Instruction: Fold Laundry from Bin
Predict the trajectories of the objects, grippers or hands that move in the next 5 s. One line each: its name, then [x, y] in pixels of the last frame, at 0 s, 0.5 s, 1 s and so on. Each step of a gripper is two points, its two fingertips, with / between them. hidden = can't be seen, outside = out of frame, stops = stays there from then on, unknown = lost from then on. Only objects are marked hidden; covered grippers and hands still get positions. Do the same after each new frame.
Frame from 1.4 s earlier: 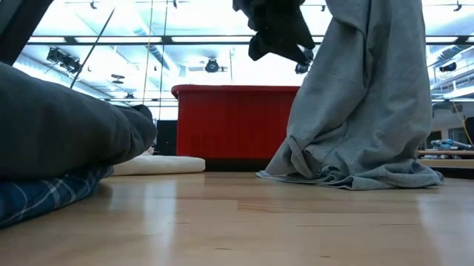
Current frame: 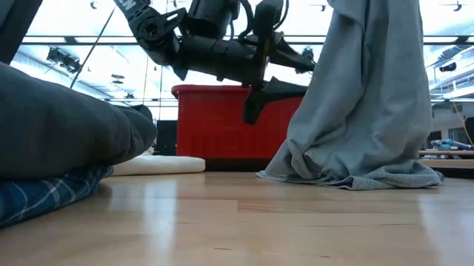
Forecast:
grey T-shirt: [368, 85] [388, 83] [407, 82] [413, 79] [409, 78] [354, 69] [278, 61] [226, 79] [194, 95] [214, 75] [201, 66]
robot's left gripper: [315, 88]/[322, 66] [333, 1]/outside [332, 31]/[333, 12] [349, 23]/outside [355, 16]/[357, 11] outside outside outside outside outside outside
robot's right gripper: outside outside outside outside outside outside outside outside [339, 48]/[333, 59] [283, 29]/[276, 52] outside/[252, 8]

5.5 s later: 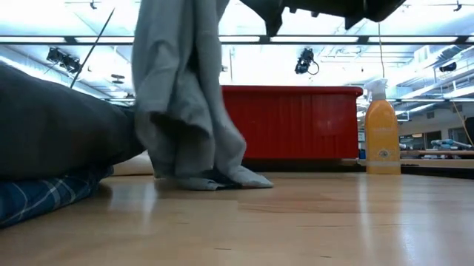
grey T-shirt: [185, 66] [204, 63] [189, 66] [185, 66] [186, 61] [191, 55] [199, 52] [199, 52] [204, 57] [248, 82] [334, 94]
robot's right gripper: outside outside outside outside outside outside outside/[220, 9] outside/[220, 20] [221, 14]/[221, 15] [327, 12]/[326, 13] [407, 5]/[407, 6]

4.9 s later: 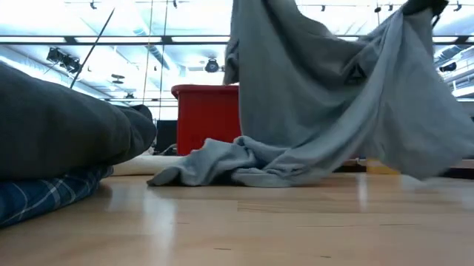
grey T-shirt: [337, 100] [322, 70] [318, 52] [301, 36] [293, 41] [299, 37] [296, 35] [314, 39] [322, 48] [314, 61] [307, 74]
robot's right gripper: [404, 16]/[404, 17] outside outside outside outside outside outside outside outside outside outside

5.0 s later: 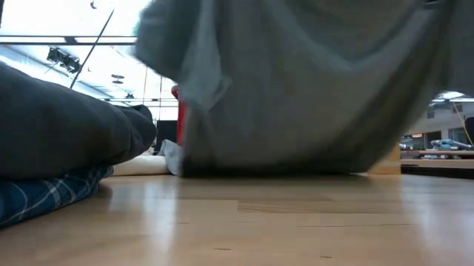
grey T-shirt: [307, 74] [326, 92] [315, 92] [314, 94] [308, 101] [290, 109] [273, 116] [259, 122] stops

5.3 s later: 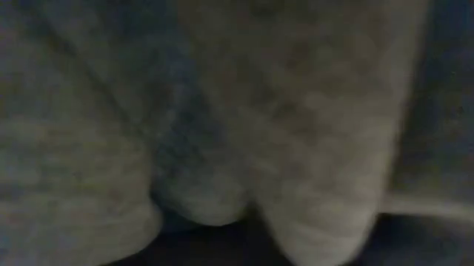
grey T-shirt: [263, 124] [252, 133] stops
robot's left gripper: outside outside outside outside outside outside [38, 63]/outside [27, 124]/outside outside outside outside

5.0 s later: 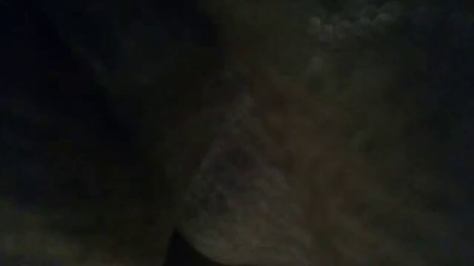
grey T-shirt: [252, 133] [252, 133] [255, 128] [270, 109] [274, 115] [293, 116] [311, 117] [316, 120] [267, 129] [314, 131] [322, 118]

